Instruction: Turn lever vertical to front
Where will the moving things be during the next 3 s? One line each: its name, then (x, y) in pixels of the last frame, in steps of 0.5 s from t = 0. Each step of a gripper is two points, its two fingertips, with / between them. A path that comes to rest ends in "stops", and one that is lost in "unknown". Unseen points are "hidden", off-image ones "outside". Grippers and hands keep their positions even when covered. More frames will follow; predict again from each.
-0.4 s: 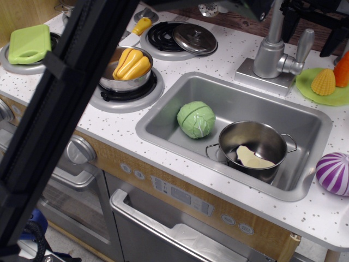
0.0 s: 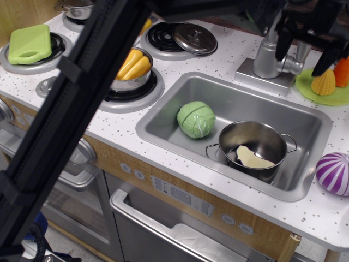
silver faucet lever: (302, 52) (302, 52) (302, 52) (302, 52) (299, 59) (296, 67) (293, 76)
black robot gripper: (279, 60)/(315, 75) (283, 55)/(314, 68) (288, 50)/(313, 61) (293, 45)/(313, 53) (290, 57)/(308, 64) (284, 72)/(303, 79) (279, 88)/(298, 93)

